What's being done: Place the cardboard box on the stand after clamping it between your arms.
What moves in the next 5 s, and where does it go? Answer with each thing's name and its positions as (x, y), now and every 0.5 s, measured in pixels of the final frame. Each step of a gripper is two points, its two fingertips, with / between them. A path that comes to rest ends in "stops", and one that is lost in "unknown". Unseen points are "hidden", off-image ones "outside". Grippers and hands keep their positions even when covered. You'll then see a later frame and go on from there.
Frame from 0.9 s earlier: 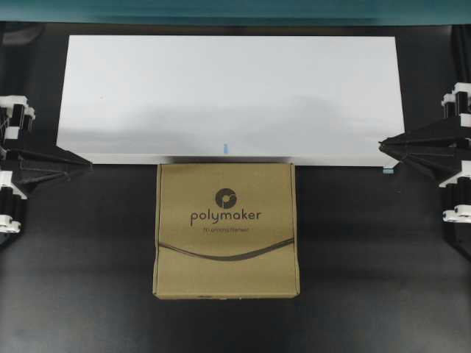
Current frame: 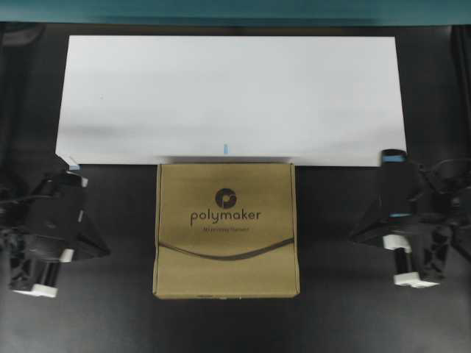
brown Polymaker cardboard box: (227, 231) (227, 231) (228, 231) (229, 231) (225, 229) (225, 216) (228, 188) (230, 150) (233, 128) (231, 108) (227, 92)
robot's left gripper: (116, 248)/(114, 254) (140, 234)/(130, 284) (162, 228)/(158, 273) (176, 230)/(172, 275) (177, 229)/(172, 275) (172, 218)/(167, 267) (169, 186)/(167, 238) (167, 137)/(173, 185) (187, 123)/(187, 172) (180, 95)/(183, 143) (173, 77)/(179, 124)
robot's right gripper: (349, 249)/(347, 242) (327, 279)/(322, 229) (302, 284)/(298, 237) (285, 278)/(283, 233) (281, 279)/(278, 233) (287, 272)/(283, 223) (290, 250)/(289, 198) (285, 210)/(290, 160) (290, 176)/(291, 128) (283, 150)/(286, 102) (279, 130)/(284, 84)

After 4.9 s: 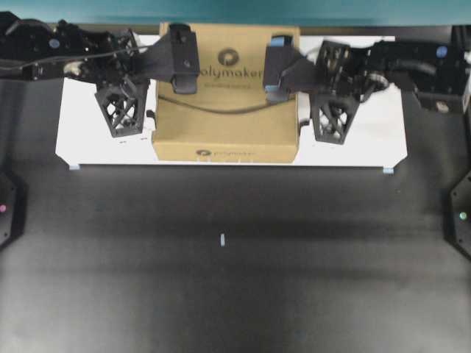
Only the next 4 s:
brown Polymaker cardboard box: (227, 94) (224, 82) (224, 87) stops
robot's left gripper: (174, 78)/(179, 124) (171, 67)/(177, 113) (166, 69)/(170, 115) (138, 62)/(145, 110) (94, 62)/(105, 120) (51, 86)/(57, 145) (45, 93)/(50, 150) (48, 98)/(52, 154) (43, 99)/(47, 152)
robot's right gripper: (278, 138)/(283, 92) (277, 121)/(282, 75) (280, 125)/(285, 80) (303, 126)/(311, 79) (323, 137)/(334, 85) (369, 188)/(368, 129) (401, 194)/(396, 136) (402, 194)/(397, 137) (411, 193)/(405, 136)

